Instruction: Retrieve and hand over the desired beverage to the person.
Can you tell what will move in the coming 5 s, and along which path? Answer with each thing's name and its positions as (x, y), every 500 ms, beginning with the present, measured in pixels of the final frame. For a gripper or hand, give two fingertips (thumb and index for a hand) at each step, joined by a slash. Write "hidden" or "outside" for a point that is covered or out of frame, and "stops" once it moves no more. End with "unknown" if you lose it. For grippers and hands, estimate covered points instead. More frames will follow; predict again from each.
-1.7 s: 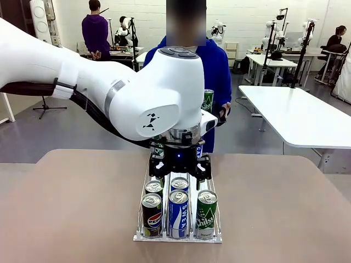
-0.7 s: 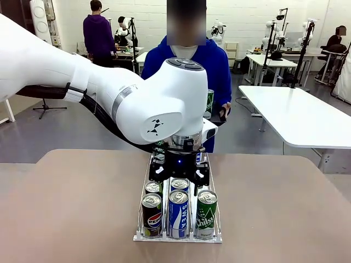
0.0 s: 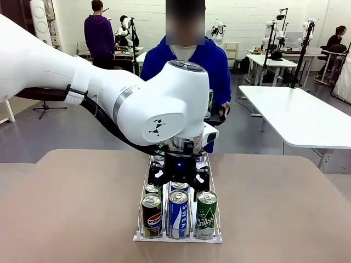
blue Pocari Sweat can: (178, 214) (178, 214) (177, 214) (177, 214) (175, 211) (161, 182) (135, 128) (158, 120) (159, 121) (159, 121) (160, 117)
blue Pocari Sweat can: (179, 199) (179, 199) (179, 199) (179, 199) (179, 202) (179, 214) stops
black serving tray: (183, 112) (183, 112) (183, 112) (183, 112) (184, 112) (186, 111) (191, 108) (194, 107) (182, 117) (179, 133) (177, 146)
green Chilsung can: (207, 104) (207, 104) (207, 104) (208, 104) (208, 104) (210, 103) (214, 100) (215, 98) (214, 105) (214, 122) (213, 136)
hand on the left: outside outside outside outside outside outside outside outside (133, 107)/(131, 117) (127, 123)/(125, 134) (122, 136)/(120, 148)
hand on the right: (222, 105)/(220, 115) (222, 105)/(220, 115) (222, 105)/(221, 115) (222, 105)/(221, 115) (223, 105)/(222, 115) (224, 104)/(224, 115) (228, 102)/(229, 113) (230, 99)/(230, 111) (230, 106)/(231, 119) (230, 120)/(232, 135) (229, 131)/(232, 148)
robot's left gripper: (194, 199)/(162, 195) (193, 200)/(161, 195) (186, 204)/(166, 200) (182, 203)/(171, 201) (186, 204)/(167, 200) (173, 167)/(148, 161) (144, 112)/(117, 109) (168, 100)/(142, 98) (169, 101)/(144, 99) (169, 101)/(144, 99) (170, 98)/(147, 96)

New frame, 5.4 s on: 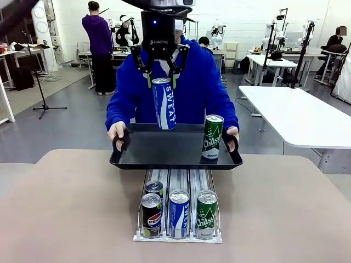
blue Pocari Sweat can: (164, 104) (164, 116) (163, 128) (163, 123) (176, 110) (210, 97) (245, 94) (274, 94) (289, 104) (304, 115) (310, 116)
black serving tray: (176, 147) (177, 146) (179, 145) (178, 139) (190, 125) (220, 110) (247, 105) (269, 102) (284, 112) (300, 122) (307, 123)
green Chilsung can: (212, 137) (214, 136) (215, 136) (214, 131) (224, 115) (250, 98) (271, 90) (286, 87) (292, 97) (298, 106) (303, 107)
hand on the left: (121, 136)/(120, 150) (123, 135)/(122, 148) (125, 133)/(124, 146) (126, 126)/(125, 139) (139, 112)/(138, 124) (175, 101)/(176, 114) (219, 103)/(221, 113) (261, 111)/(262, 115) (286, 122)/(286, 126) (312, 133)/(309, 136) (320, 133)/(317, 137)
hand on the right: (228, 132)/(231, 150) (229, 133)/(233, 150) (230, 133)/(235, 150) (230, 127)/(233, 144) (235, 114)/(239, 128) (245, 96)/(252, 106) (253, 88)/(261, 95) (259, 85)/(268, 90) (270, 96)/(274, 100) (281, 106)/(281, 110) (288, 107)/(288, 111)
robot's left gripper: (173, 88)/(153, 87) (171, 107)/(153, 105) (177, 114)/(150, 112) (178, 112)/(151, 109) (158, 89)/(132, 85) (67, 75)/(50, 73) (70, 95)/(53, 94) (65, 94)/(49, 94) (66, 94)/(49, 94) (65, 95)/(49, 95) (25, 92)/(19, 94)

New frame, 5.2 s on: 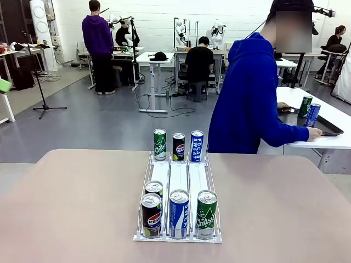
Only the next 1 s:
robot's left gripper: (7, 88)/(8, 90) outside outside

